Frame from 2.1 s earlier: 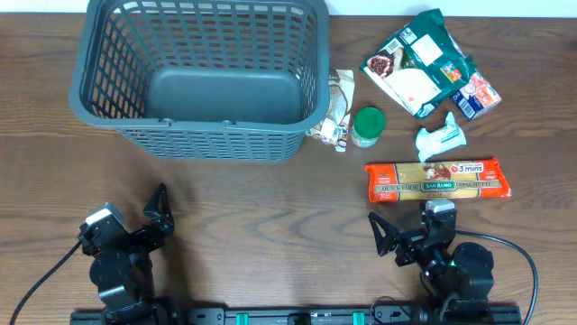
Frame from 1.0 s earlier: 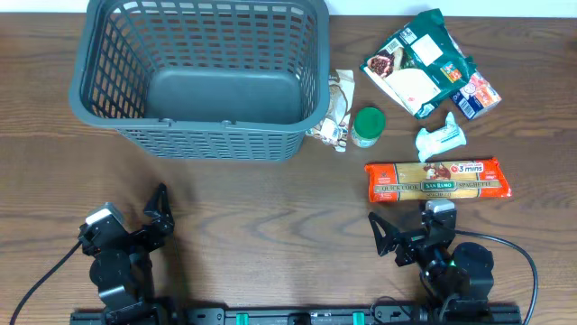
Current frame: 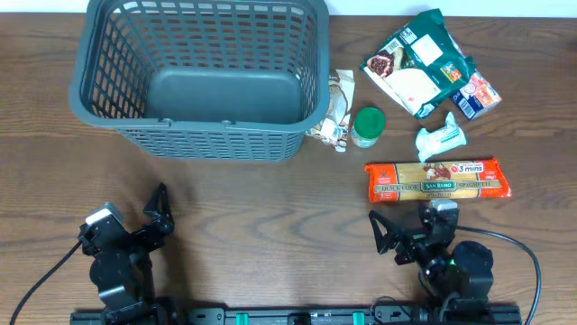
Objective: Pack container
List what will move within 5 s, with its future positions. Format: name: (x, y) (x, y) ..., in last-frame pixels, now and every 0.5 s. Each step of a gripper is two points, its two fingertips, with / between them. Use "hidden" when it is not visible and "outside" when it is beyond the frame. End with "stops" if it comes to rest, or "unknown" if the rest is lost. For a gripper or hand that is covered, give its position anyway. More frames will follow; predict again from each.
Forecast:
dark green food bag: (418, 65) (418, 65) (418, 65) (418, 65) (418, 65) (414, 64) (406, 62) (391, 71) (379, 82) (376, 88) (380, 89)
small jar with green lid: (367, 126) (367, 126) (367, 126) (367, 126) (367, 126) (367, 126) (367, 126) (366, 128) (358, 135) (351, 140) (351, 140)
right gripper: (371, 212)/(420, 203) (405, 164)/(434, 146) (440, 117)/(448, 88) (456, 88)/(451, 61) (445, 82)/(438, 62) (439, 81)/(432, 65) (435, 75)/(427, 61) (410, 80)/(402, 71) (380, 94)/(376, 86) (363, 106)/(364, 96) (371, 108)/(370, 94)

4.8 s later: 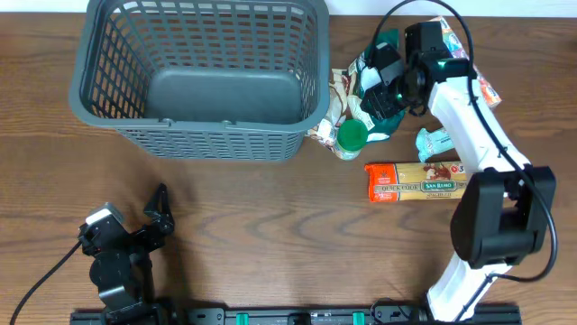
dark green food bag: (378, 88) (383, 91) (376, 83) (367, 74) (360, 73) (381, 79) (398, 82) (398, 82) (399, 82) (411, 79) (420, 74)
Kleenex tissue multipack: (459, 68) (459, 68) (459, 68) (459, 68) (459, 68) (459, 68) (459, 68) (459, 68) (459, 68) (464, 65) (470, 62)
right gripper: (364, 107)/(366, 96) (380, 108)/(376, 91) (376, 89)/(371, 75) (368, 66)/(364, 58) (364, 42)/(362, 37) (361, 47)/(358, 41) (386, 62)/(384, 51) (384, 81)/(382, 60) (366, 100)/(359, 70) (370, 104)/(359, 74) (384, 97)/(374, 70)

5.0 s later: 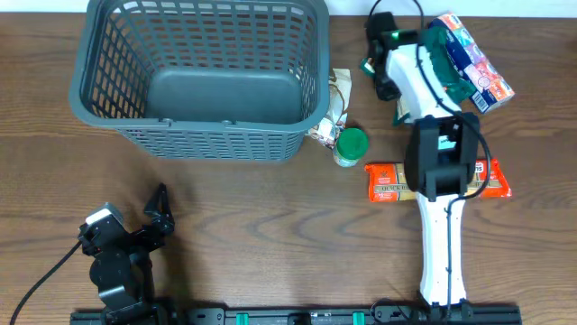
dark green food bag: (420, 74) (379, 72) (354, 66) (374, 29) (314, 25) (264, 55) (244, 98) stops
right gripper: (384, 97)/(374, 70) (359, 91)/(371, 65) (343, 82)/(350, 65) (363, 27)/(370, 19) (303, 25)/(314, 16) (273, 45)/(296, 9) (375, 38)/(367, 7) (419, 61)/(414, 33) (458, 86)/(461, 60) (462, 95)/(478, 59) (465, 96)/(482, 56)

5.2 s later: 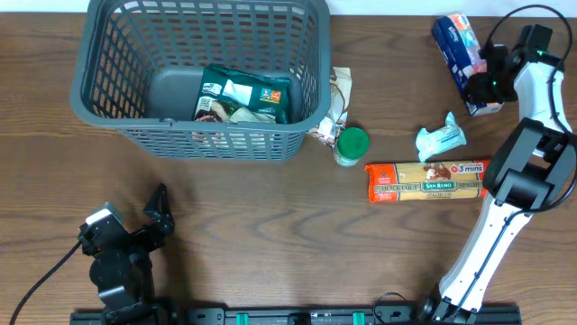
Kleenex tissue multipack: (467, 64) (461, 62) (451, 14) (303, 16) (257, 49) (219, 83) (201, 99) stops
right gripper: (468, 96)/(482, 56) (458, 92)/(482, 54) (441, 36)/(453, 19) (303, 36)/(320, 16) (320, 46)/(325, 24) (350, 56)/(340, 32) (369, 78)/(353, 63) (370, 110)/(355, 106) (357, 139)/(341, 134) (343, 157)/(329, 145) (342, 161)/(330, 143)

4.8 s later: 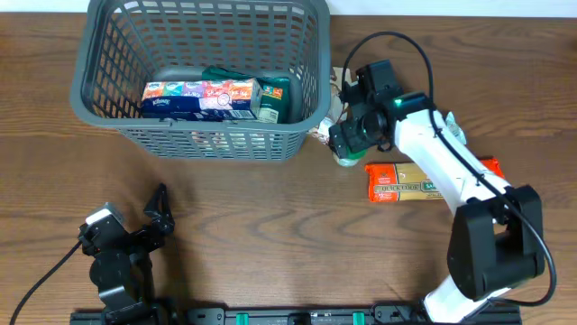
small jar with green lid: (350, 147) (350, 147) (351, 148) (351, 149) (359, 98) (326, 43) (294, 61) (289, 74) stops
right gripper: (343, 157)/(330, 141) (341, 168)/(330, 147) (342, 166)/(333, 146) (343, 164)/(335, 145) (354, 124)/(343, 99) (312, 64)/(325, 33) (267, 42)/(301, 8) (350, 58)/(353, 19) (385, 93)/(372, 72) (345, 110)/(341, 86) (327, 120)/(330, 90)

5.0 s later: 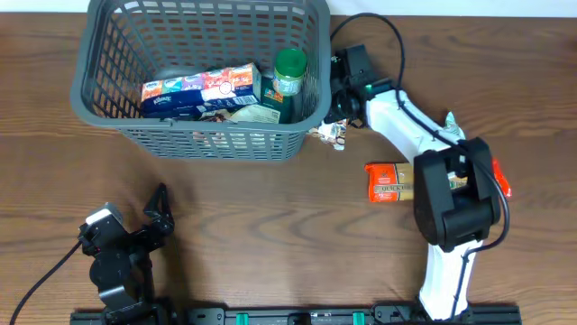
cream and brown pouch: (329, 107) (335, 106) (338, 105) (348, 104) (364, 70) (374, 27) (308, 41) (273, 73) (275, 85) stops
right gripper: (327, 120)/(330, 90) (325, 125)/(330, 99) (327, 124)/(331, 103) (333, 119)/(337, 97) (352, 80)/(362, 65) (357, 33)/(371, 25) (296, 51)/(328, 19) (275, 56)/(322, 11) (375, 77)/(377, 52) (440, 97)/(445, 76) (452, 119)/(438, 105)

